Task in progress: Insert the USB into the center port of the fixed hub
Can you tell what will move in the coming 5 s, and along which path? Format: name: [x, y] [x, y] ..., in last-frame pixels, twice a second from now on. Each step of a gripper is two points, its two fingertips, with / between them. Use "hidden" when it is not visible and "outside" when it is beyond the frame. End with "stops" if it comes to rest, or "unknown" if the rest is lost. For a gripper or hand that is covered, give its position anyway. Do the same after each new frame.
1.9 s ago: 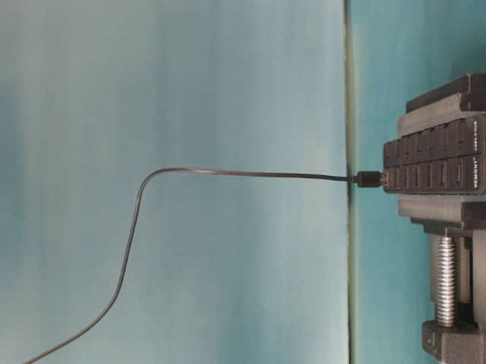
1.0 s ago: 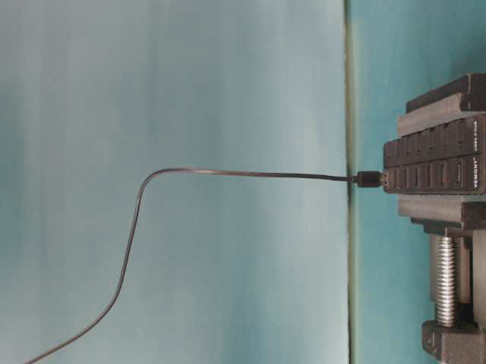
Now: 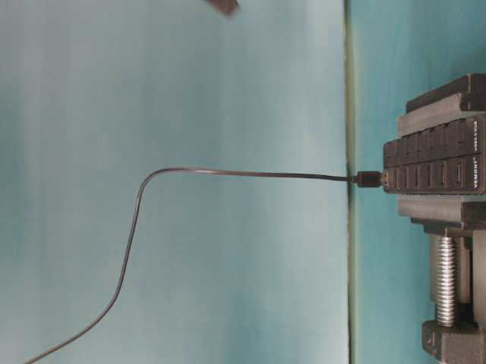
black USB cable plug: [372, 179] [372, 179] [372, 179] [372, 179] [372, 179] [372, 179] [372, 179] [372, 179] [372, 179] [370, 178] [360, 178]
robot's right gripper: [239, 11]/[239, 11] [291, 91]/[291, 91] [332, 143]/[332, 143] [344, 163]/[344, 163] [351, 165]/[351, 165] [370, 172]/[341, 160] [368, 194]/[341, 179] [366, 200]/[344, 188] [357, 196]/[354, 194] [358, 195]/[355, 194] [333, 194]/[330, 192]

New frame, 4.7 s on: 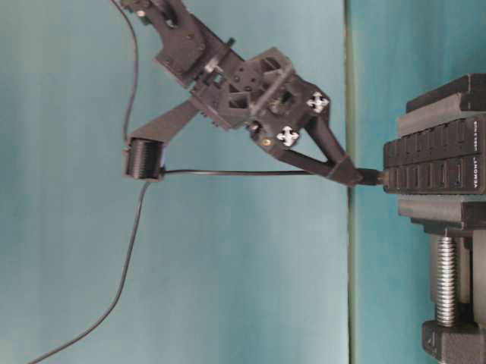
black USB cable plug: [369, 177] [354, 179] [338, 182] [333, 184] [364, 184] [382, 180] [389, 176] [394, 179] [396, 183] [395, 179] [394, 176]
robot's right gripper: [356, 192]/[353, 190] [319, 191]/[317, 189] [301, 195]/[300, 194] [307, 198]/[305, 197] [341, 206]/[339, 204] [361, 199]/[358, 198] [368, 194]/[365, 192] [377, 196]/[374, 194] [382, 196]/[379, 195] [385, 187]/[382, 186] [383, 182]/[380, 181]

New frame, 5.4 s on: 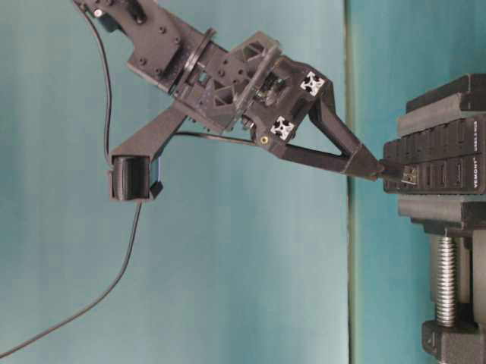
black USB cable plug: [394, 171] [402, 178] [402, 178] [405, 178] stops
robot's right gripper: [380, 177]/[377, 176] [389, 191]/[385, 190] [390, 190]/[387, 189] [398, 183]/[395, 183] [408, 182]/[404, 181] [406, 182]/[402, 181] [393, 195]/[389, 193] [407, 204]/[375, 191] [407, 204]/[375, 190] [402, 198]/[371, 185] [371, 170]/[345, 162]

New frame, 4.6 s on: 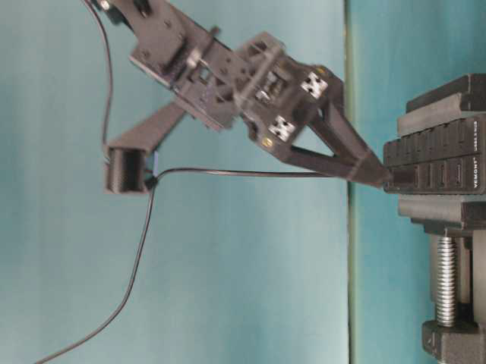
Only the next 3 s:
robot's right gripper: [392, 194]/[363, 182] [358, 168]/[335, 160] [328, 148]/[310, 144] [318, 141]/[302, 138] stops

